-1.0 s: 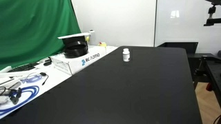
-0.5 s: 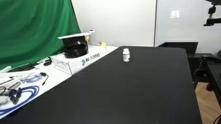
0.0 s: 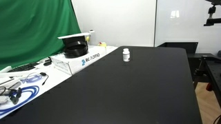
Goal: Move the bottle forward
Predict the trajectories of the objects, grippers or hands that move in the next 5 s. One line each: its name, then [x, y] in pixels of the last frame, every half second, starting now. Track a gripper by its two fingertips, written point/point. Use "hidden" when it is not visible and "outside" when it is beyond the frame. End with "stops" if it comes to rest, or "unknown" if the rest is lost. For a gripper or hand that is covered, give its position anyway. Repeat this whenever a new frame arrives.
gripper: outside [144, 8]/[135, 11] [128, 20]/[120, 22] [123, 30]/[116, 32] [123, 36]/[116, 38] [124, 37]/[117, 40] [124, 38]/[117, 41] [126, 44]/[118, 47] [127, 48]/[120, 51] [128, 49]/[122, 52] [127, 50]/[124, 52]

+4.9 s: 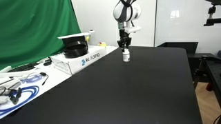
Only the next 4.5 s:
small white pill bottle: [126, 55] [125, 53] [126, 54] [134, 54] [145, 57] [153, 61] [156, 64] [156, 65] stops
gripper: [127, 50]/[124, 52] [126, 49]/[123, 50] [126, 49]/[123, 50] [134, 49]/[131, 51] [145, 49]/[143, 52] [154, 55]/[151, 57] [156, 56]/[154, 59] [156, 58]/[154, 61] [156, 57]/[154, 61] [153, 44]/[149, 49]

